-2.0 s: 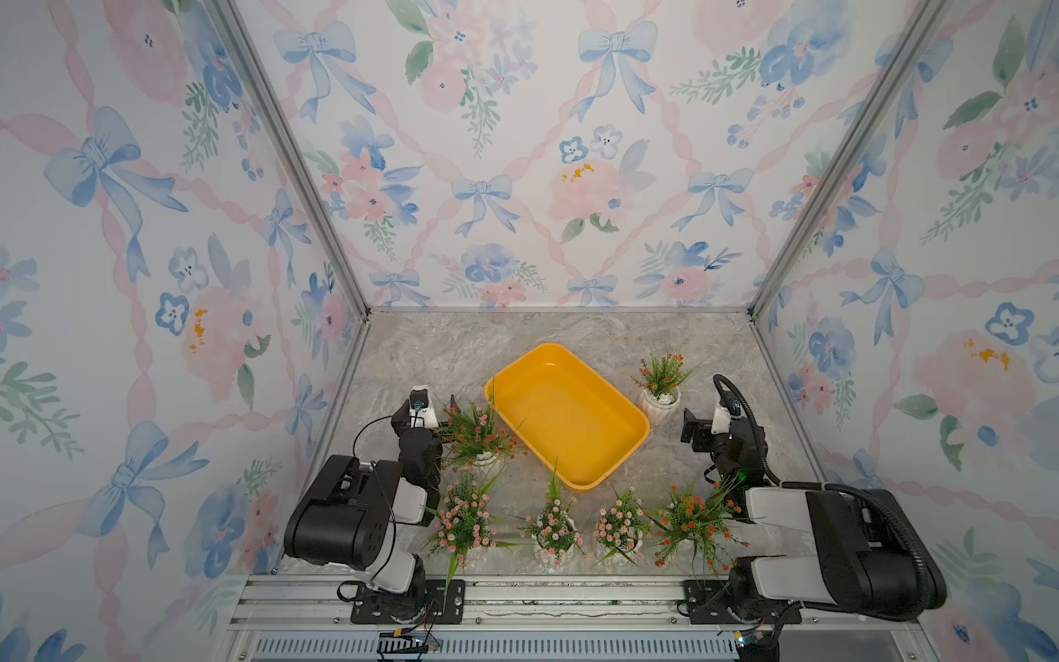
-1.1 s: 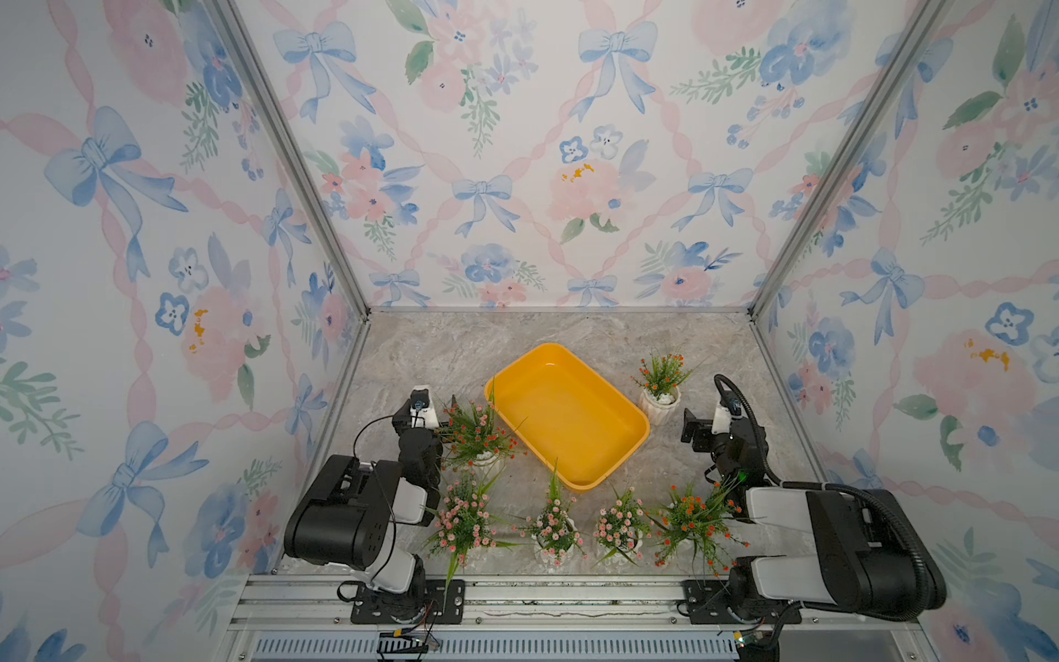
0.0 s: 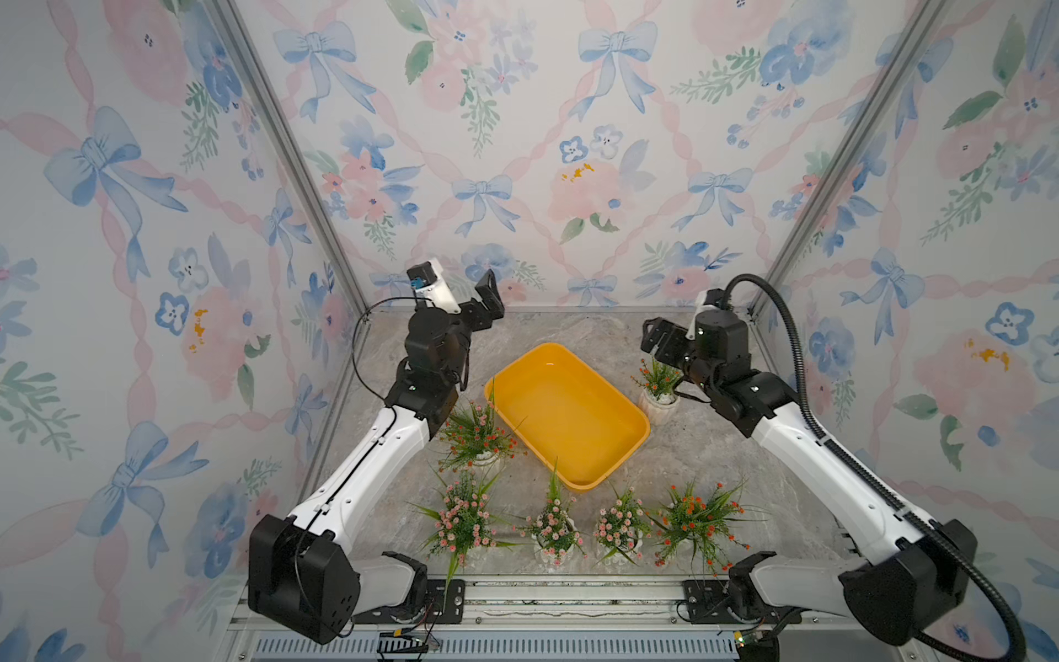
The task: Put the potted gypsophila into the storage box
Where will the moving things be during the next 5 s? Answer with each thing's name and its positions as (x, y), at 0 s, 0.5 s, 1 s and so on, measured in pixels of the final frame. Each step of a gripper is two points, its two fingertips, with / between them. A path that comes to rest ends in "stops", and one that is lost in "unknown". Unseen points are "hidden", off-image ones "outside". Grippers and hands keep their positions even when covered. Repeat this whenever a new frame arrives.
small potted plant with orange buds: (662, 389) (662, 389) (662, 389) (662, 389) (662, 389) (662, 389) (659, 386) (661, 386) (648, 374) (604, 343) (563, 354)
robot's left gripper: (447, 284)/(491, 273) (506, 310)/(543, 297) (527, 304)/(560, 298) (516, 296)/(553, 296) (542, 320)/(578, 330) (551, 331)/(587, 346) (544, 334)/(581, 347) (535, 331)/(573, 343) (491, 329)/(528, 330) (492, 337)/(525, 334) (503, 341)/(534, 337)
robot's right gripper: (645, 324)/(684, 340) (596, 329)/(637, 344) (609, 327)/(646, 346) (688, 370)/(729, 398) (688, 393)/(718, 417) (674, 401)/(694, 416) (673, 395)/(680, 401) (674, 397)/(678, 399) (674, 385)/(677, 387) (610, 350)/(614, 352) (571, 362)/(574, 364)

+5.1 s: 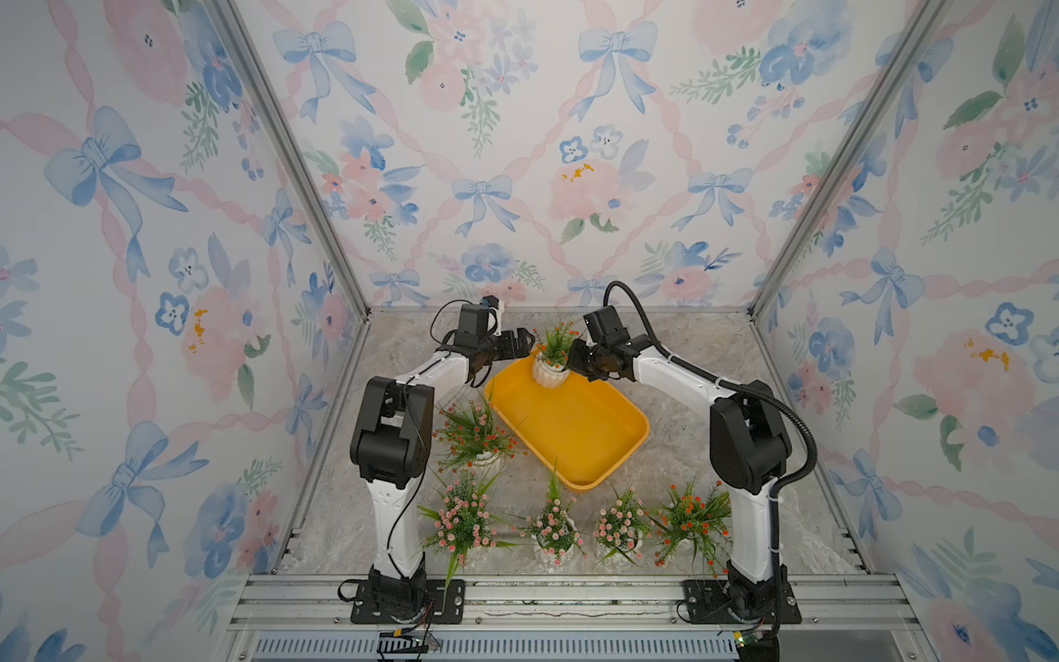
robot's left gripper: (503, 343)/(534, 339) (502, 353)/(532, 348) (502, 353)/(532, 348) (499, 354)/(530, 349) (491, 349)/(524, 344) (469, 334)/(505, 332) (502, 338)/(541, 349) (552, 366)/(589, 386) (557, 386)/(596, 408) (547, 387)/(587, 407) (547, 385)/(588, 405)
robot's right gripper: (567, 362)/(570, 363) (568, 368)/(571, 369) (566, 365)/(569, 366) (561, 358)/(573, 363) (571, 346)/(590, 354) (614, 344)/(642, 356) (696, 378)/(727, 399) (746, 475)/(775, 505) (755, 508)/(785, 541) (736, 503)/(757, 525) (714, 504)/(735, 527)

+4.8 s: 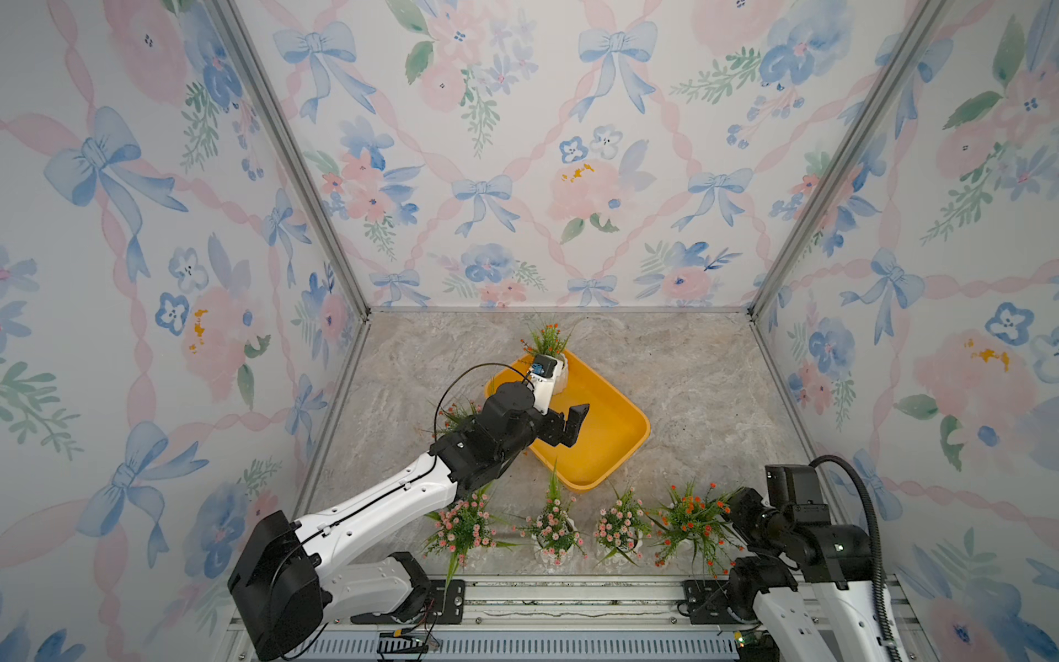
potted plant with red-orange flowers: (693, 525) (689, 525) (685, 525) (685, 525) (685, 526) (678, 524) (668, 511) (659, 494) stops
robot's left gripper: (547, 386)/(587, 406) (547, 385)/(588, 405) (549, 383)/(589, 402) (542, 367)/(580, 384) (531, 347)/(569, 363) (524, 340)/(562, 355) (524, 341)/(561, 356) (524, 341)/(561, 356) (525, 342)/(562, 356) (536, 342)/(572, 357) (540, 334)/(576, 349)
robot's right gripper: (720, 504)/(740, 525) (704, 503)/(723, 528) (701, 497)/(723, 535) (704, 487)/(715, 538) (703, 503)/(723, 556) (692, 497)/(704, 548) (682, 484)/(687, 532) (664, 432)/(671, 477) (719, 435)/(748, 479) (720, 503)/(770, 536) (709, 508)/(756, 540)

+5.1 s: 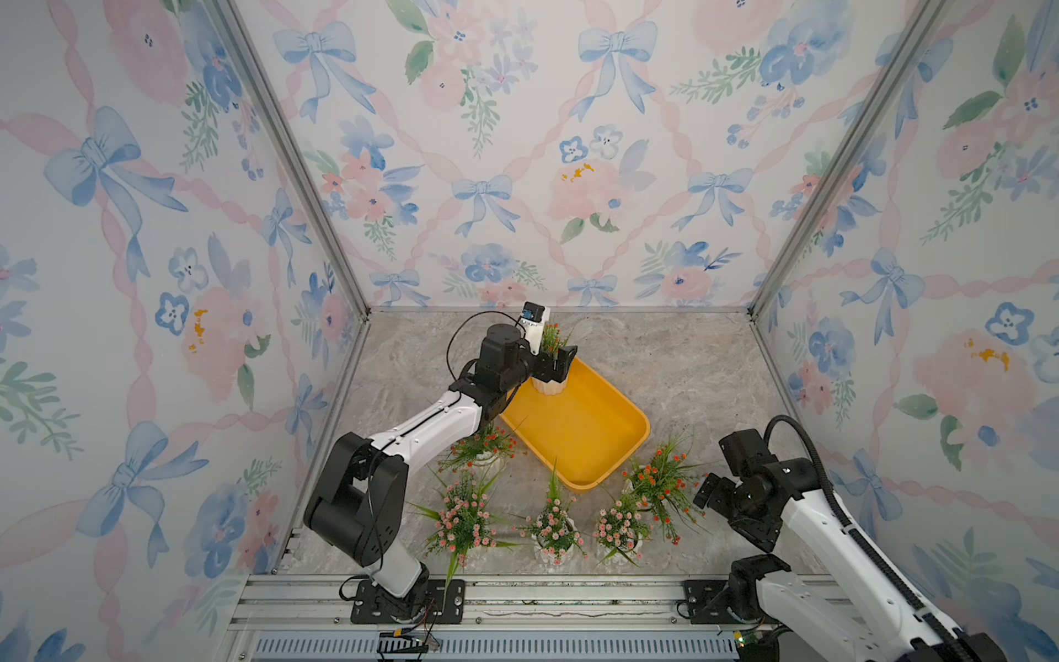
potted plant with red-orange flowers: (660, 488) (659, 488) (659, 488) (657, 488) (653, 486) (650, 485) (649, 483) (648, 481) (647, 477) (654, 477) (655, 447)
robot's right gripper: (701, 505)/(747, 537) (679, 488)/(718, 518) (698, 498)/(736, 532) (683, 512)/(724, 540) (666, 500)/(702, 526) (664, 491)/(698, 517) (656, 490)/(687, 513) (659, 487)/(674, 496) (659, 487)/(664, 490) (665, 487)/(669, 489) (673, 459)/(678, 461)

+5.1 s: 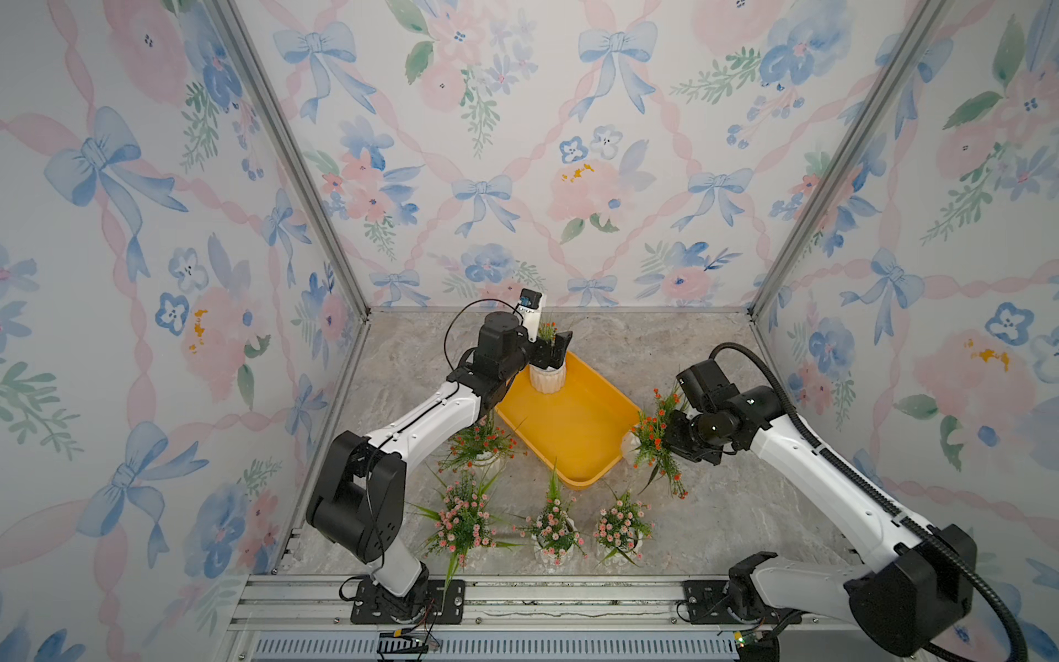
potted plant with red-orange flowers: (655, 440) (612, 396) (578, 372) stops
robot's left gripper: (533, 319)/(571, 334) (519, 315)/(555, 328) (505, 314)/(542, 326) (498, 313)/(536, 322) (492, 314)/(531, 322) (490, 317)/(530, 325) (483, 317)/(523, 325) (477, 321)/(517, 330) (482, 324)/(521, 335) (498, 328)/(536, 339) (526, 369)/(559, 387)
robot's right gripper: (669, 447)/(673, 449) (624, 392)/(628, 393) (592, 377)/(596, 378) (595, 379)/(599, 380) (589, 380)/(593, 381) (584, 380)/(592, 382) (579, 373)/(597, 378) (592, 363)/(616, 370) (624, 376)/(654, 390) (653, 419)/(686, 436) (664, 487)/(698, 502)

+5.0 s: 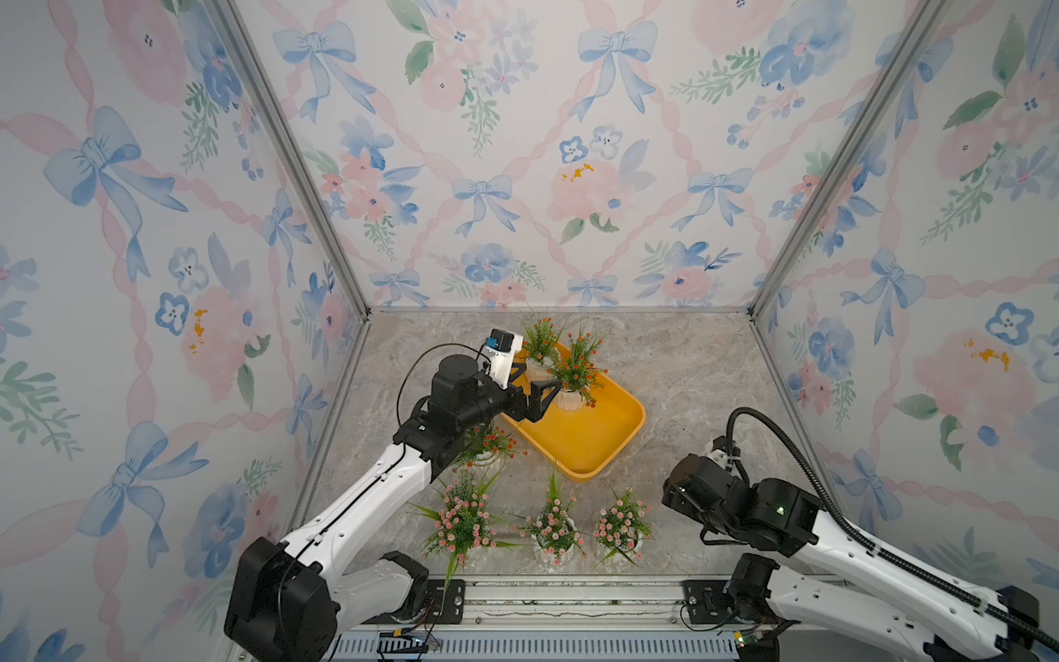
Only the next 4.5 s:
potted plant with pink flowers: (620, 528) (620, 528) (620, 528) (621, 528) (622, 529) (624, 530) (635, 508) (648, 485) (654, 459) (627, 420)
robot's left gripper: (527, 367)/(560, 384) (527, 390)/(559, 411) (519, 395)/(552, 419) (514, 401)/(547, 424) (515, 401)/(548, 424) (511, 401)/(544, 424) (510, 409)/(542, 430) (518, 401)/(552, 420) (529, 375)/(564, 393) (532, 348)/(567, 365)
robot's right gripper: (665, 485)/(699, 501) (651, 517)/(684, 525) (633, 530)/(664, 532) (632, 531)/(657, 533) (632, 535)/(648, 536) (640, 535)/(647, 536) (648, 535)/(654, 535) (668, 516)/(674, 517) (672, 467)/(677, 469) (646, 425)/(651, 426)

